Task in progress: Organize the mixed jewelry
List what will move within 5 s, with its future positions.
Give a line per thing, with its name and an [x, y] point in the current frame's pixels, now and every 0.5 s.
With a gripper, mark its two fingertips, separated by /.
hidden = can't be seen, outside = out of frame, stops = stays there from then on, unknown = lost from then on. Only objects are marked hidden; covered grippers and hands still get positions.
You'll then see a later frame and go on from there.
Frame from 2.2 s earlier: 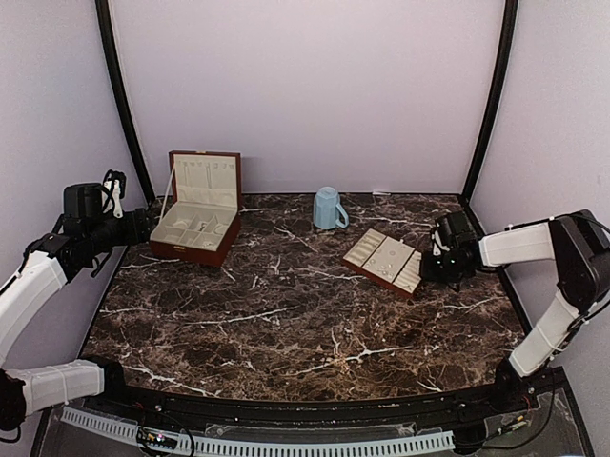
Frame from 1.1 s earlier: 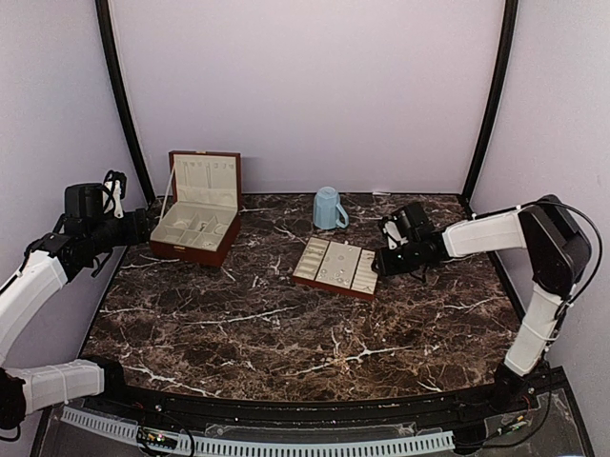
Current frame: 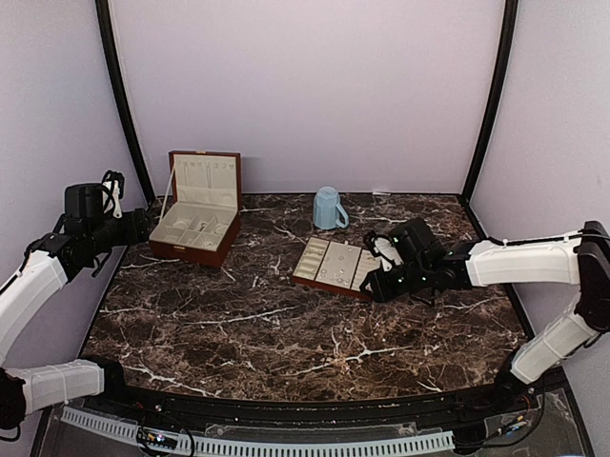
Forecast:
gold ring: [363, 317] [363, 317] [363, 317] [363, 317] [363, 317] hidden hidden [324, 281] stops
robot's left gripper: [123, 222]/[150, 219] [123, 222]/[150, 219] [124, 224]/[151, 221] [124, 224]/[151, 221] [124, 224]/[151, 221] [141, 228]/[165, 223] [235, 261]/[256, 253] [300, 282]/[316, 272] [312, 286]/[322, 278] [314, 286]/[319, 281] [317, 283]/[319, 282]
robot's right gripper: [361, 289]/[373, 284] [361, 307]/[371, 302] [361, 311]/[368, 307] [361, 310]/[365, 308] [362, 306]/[362, 306] [359, 308]/[359, 307] [357, 296]/[357, 296] [339, 284]/[340, 283] [325, 278]/[326, 278] stops

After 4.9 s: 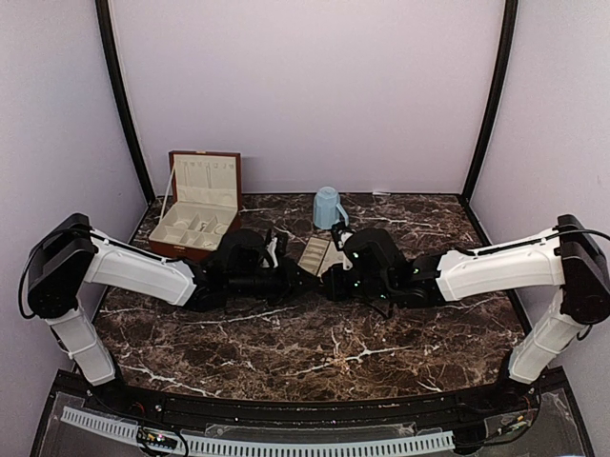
gold ring: [320, 280] hidden hidden [288, 258] [291, 279] [294, 292] [294, 296] [295, 293] [315, 282] [360, 266] [375, 258]
robot's left gripper: [317, 284]/[319, 282] [318, 284]/[318, 284] [304, 279]/[304, 279] [283, 260]/[284, 260] [287, 280]/[287, 280] [289, 292]/[289, 292] [290, 294]/[290, 295] [290, 295]/[290, 295] [290, 286]/[291, 292] [204, 235]/[220, 233] [179, 231]/[199, 230]
robot's right gripper: [323, 277]/[324, 277] [322, 277]/[322, 277] [319, 265]/[339, 260] [325, 262]/[342, 259] [314, 280]/[324, 277] [299, 282]/[304, 281] [293, 291]/[296, 290] [294, 292]/[295, 292] [311, 277]/[312, 276] [370, 266]/[371, 266] [377, 254]/[378, 253]

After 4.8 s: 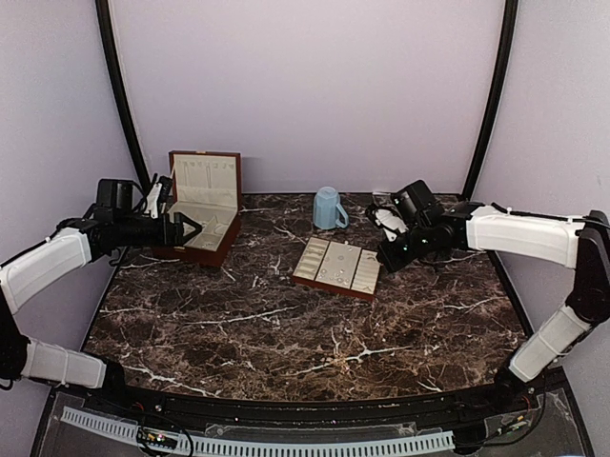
robot's right gripper: [380, 257]/[381, 256] [375, 257]/[377, 256] [375, 259]/[376, 258] [370, 259]/[371, 258] [369, 262]/[370, 261] [368, 263]/[368, 262] [366, 264]/[367, 263] [367, 263]/[368, 262] [363, 268]/[364, 267] [366, 274]/[367, 273] [368, 272]/[370, 271]

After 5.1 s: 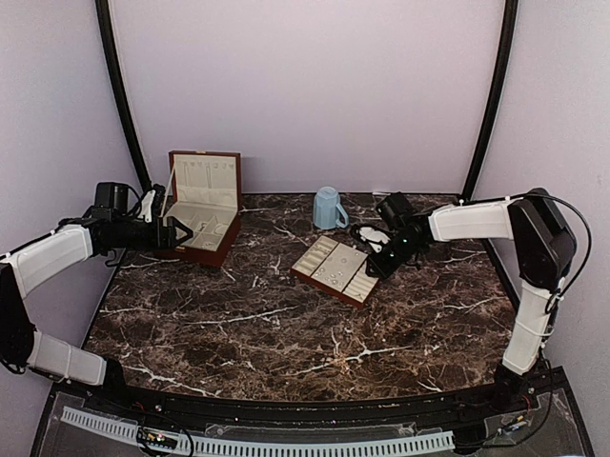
robot's left gripper: [172, 237]/[191, 234] [172, 237]/[190, 233] [172, 236]/[190, 233] [171, 236]/[190, 232] [171, 236]/[189, 232] [169, 233]/[188, 230] [160, 223]/[180, 221] [153, 221]/[174, 218] [148, 221]/[171, 218] [148, 222]/[170, 218] [151, 227]/[172, 222]
robot's right gripper: [368, 274]/[373, 269] [365, 271]/[373, 265] [368, 266]/[371, 264] [369, 269]/[370, 269] [368, 271]/[369, 271] [365, 270]/[371, 266] [360, 243]/[372, 238] [349, 283]/[364, 280] [370, 301]/[386, 300] [380, 301]/[397, 300] [391, 302]/[407, 302]

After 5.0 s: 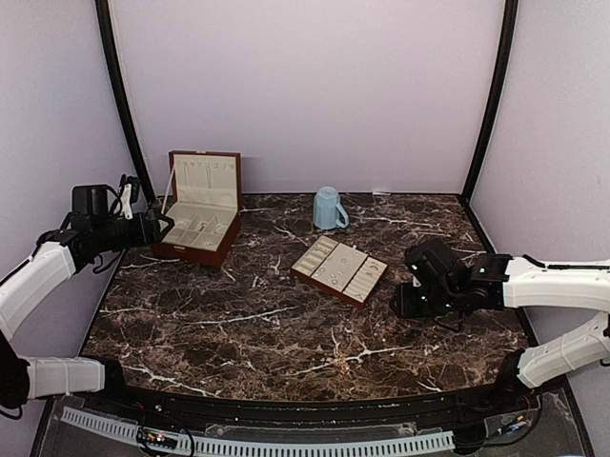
robot's left gripper: [151, 228]/[173, 223] [157, 233]/[178, 228] [160, 236]/[181, 231] [161, 236]/[182, 232] [162, 236]/[183, 232] [163, 236]/[183, 232] [163, 236]/[184, 232] [165, 236]/[186, 232] [232, 270]/[251, 268] [304, 304]/[324, 304] [298, 301]/[320, 299]
robot's right gripper: [391, 303]/[407, 303] [390, 317]/[406, 316] [381, 323]/[394, 321] [379, 323]/[389, 321] [379, 320]/[388, 319] [380, 320]/[387, 319] [381, 321]/[387, 320] [380, 317]/[385, 316] [368, 302]/[373, 302] [351, 280]/[356, 281] [344, 294]/[350, 294]

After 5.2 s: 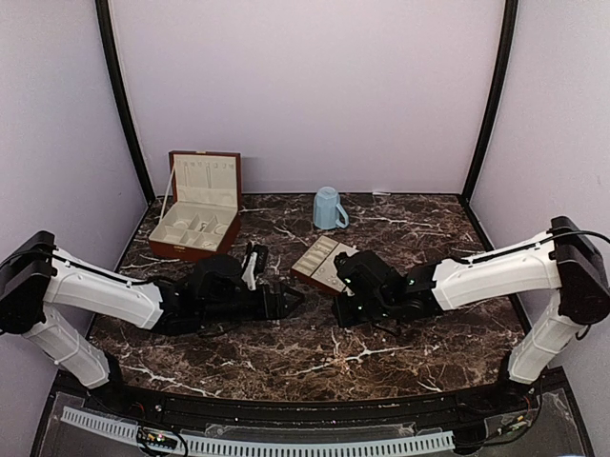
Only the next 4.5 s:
robot's left gripper: [281, 299]/[302, 296] [269, 309]/[290, 305] [270, 308]/[291, 304] [270, 307]/[291, 303] [268, 308]/[289, 304] [267, 305]/[287, 301] [260, 277]/[278, 283] [278, 268]/[295, 292] [315, 253]/[326, 270] [323, 252]/[329, 262]
robot's right gripper: [333, 309]/[341, 307] [361, 318]/[373, 316] [381, 320]/[393, 318] [376, 323]/[384, 321] [376, 323]/[379, 322] [372, 321]/[373, 321] [354, 295]/[354, 295] [334, 266]/[335, 266] [324, 244]/[324, 244] [321, 243]/[321, 243]

